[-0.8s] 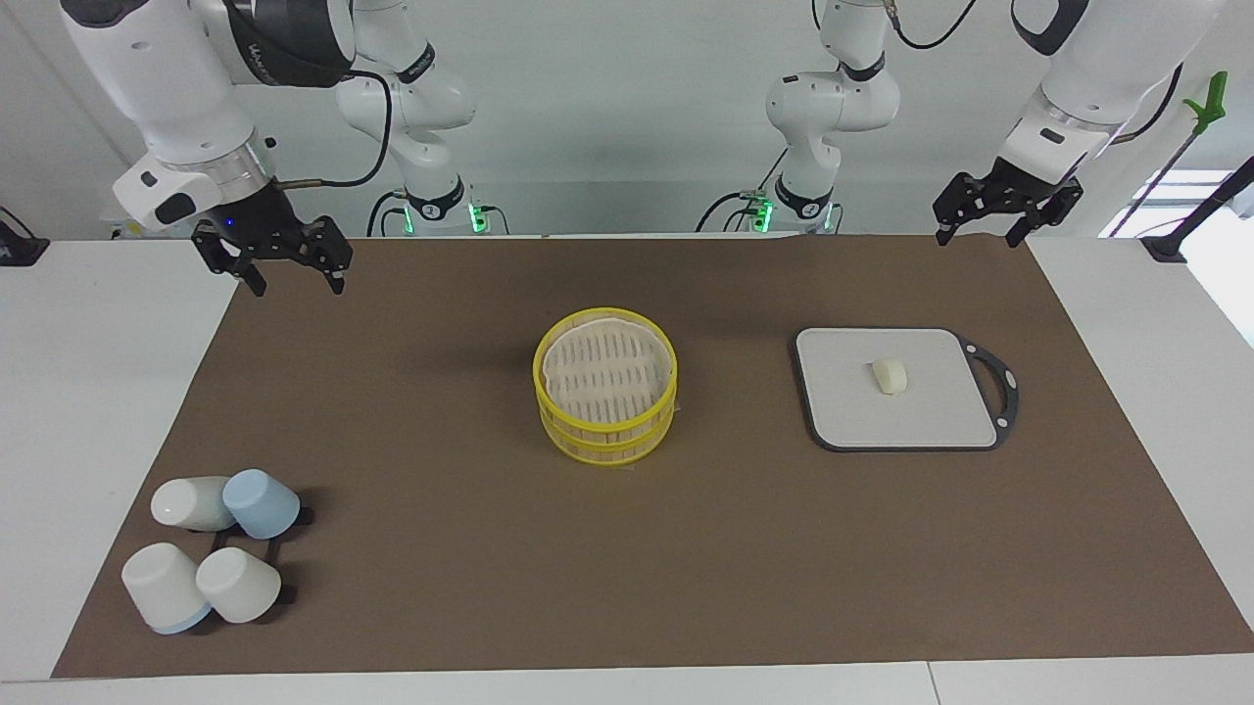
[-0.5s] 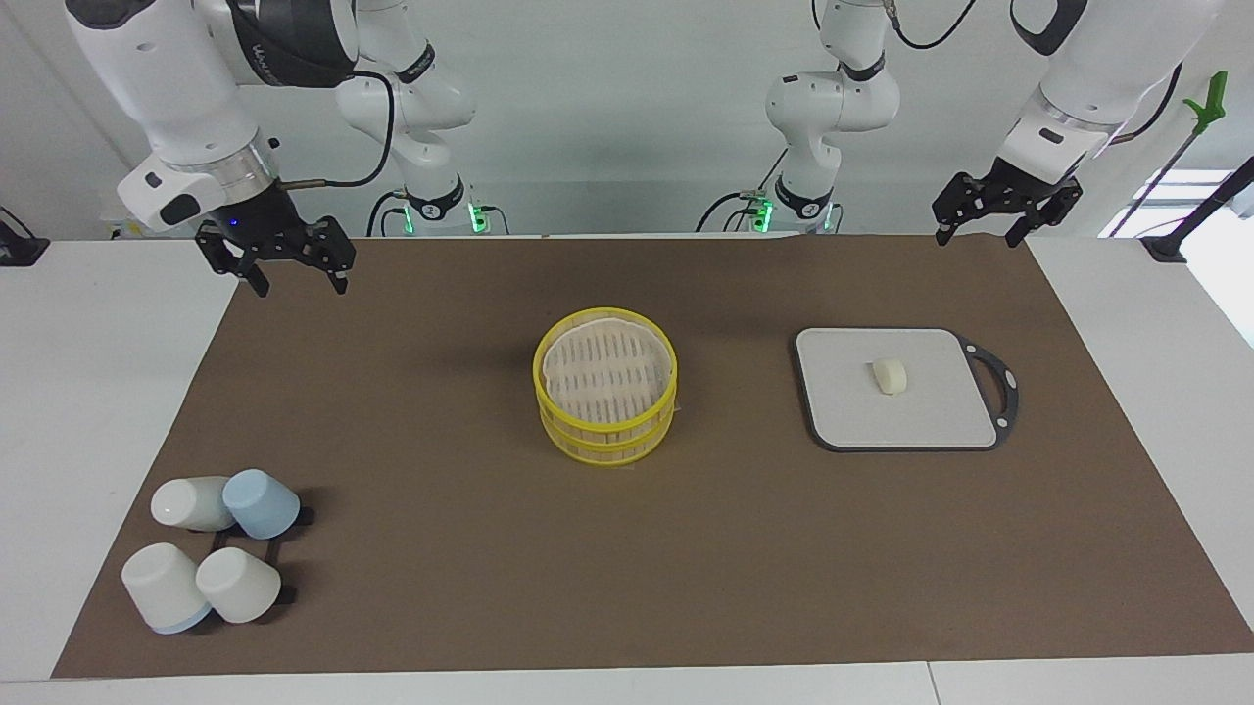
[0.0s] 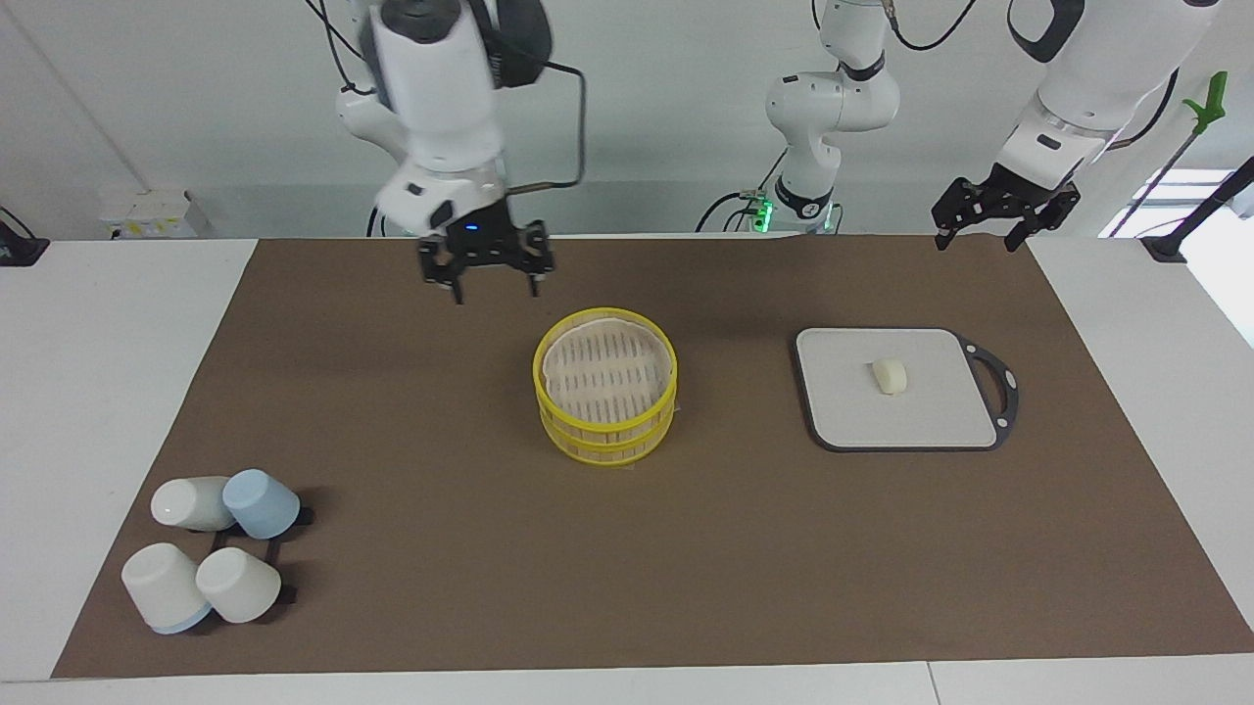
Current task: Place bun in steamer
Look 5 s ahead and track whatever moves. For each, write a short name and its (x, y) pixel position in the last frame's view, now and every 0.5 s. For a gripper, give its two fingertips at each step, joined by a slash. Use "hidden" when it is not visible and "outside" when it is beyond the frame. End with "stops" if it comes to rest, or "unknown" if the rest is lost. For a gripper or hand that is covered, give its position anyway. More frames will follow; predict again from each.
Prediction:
yellow-rimmed steamer lid: (605, 372) (605, 372) (605, 372) (605, 372) (605, 372) (571, 367) (475, 362) (305, 362) (313, 362) (331, 361) (474, 354)
small white bun: (890, 376) (890, 376) (890, 376) (893, 378) (895, 380) (900, 363) (836, 351) (646, 354) (614, 373) (609, 380) hidden
robot's left gripper: (944, 246)/(1007, 247) (884, 331)/(936, 330) (869, 367)/(918, 365) (877, 377)/(907, 376) (883, 378)/(900, 378) (906, 355)/(923, 354) (769, 347)/(787, 343) (628, 356)/(645, 352) (598, 382)/(615, 378) (590, 384)/(638, 373) (760, 349)/(813, 333)
robot's right gripper: (462, 301)/(531, 294) (637, 369)/(694, 360) (639, 371)/(693, 363) (646, 361)/(699, 353) (660, 363)/(681, 359) (660, 361)/(665, 361) (496, 329)/(503, 328) (386, 340)/(392, 338) (396, 339)/(402, 337) (398, 340)/(404, 339) (554, 334)/(559, 333)

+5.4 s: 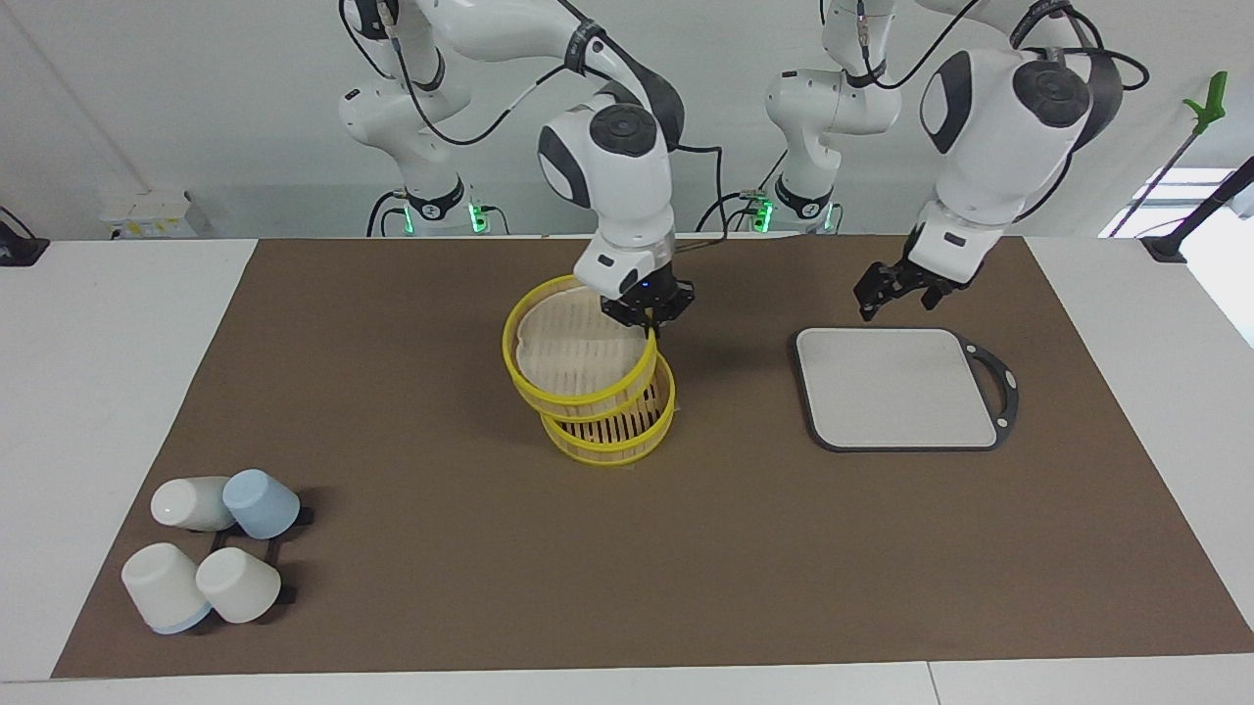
yellow-rimmed steamer lid: (580, 349) (605, 366) stops
robot's left gripper: (886, 306)/(943, 297) (911, 263)/(973, 258) (914, 254)/(977, 250) stops
robot's right gripper: (664, 340)/(669, 339) (669, 366)/(674, 366) (670, 370)/(675, 370) (670, 374)/(675, 374) (670, 379)/(676, 378) (657, 384)/(697, 378) (542, 323)/(605, 327) (348, 236)/(417, 239) (337, 258)/(407, 255) (333, 262)/(403, 260) (319, 261)/(388, 260)

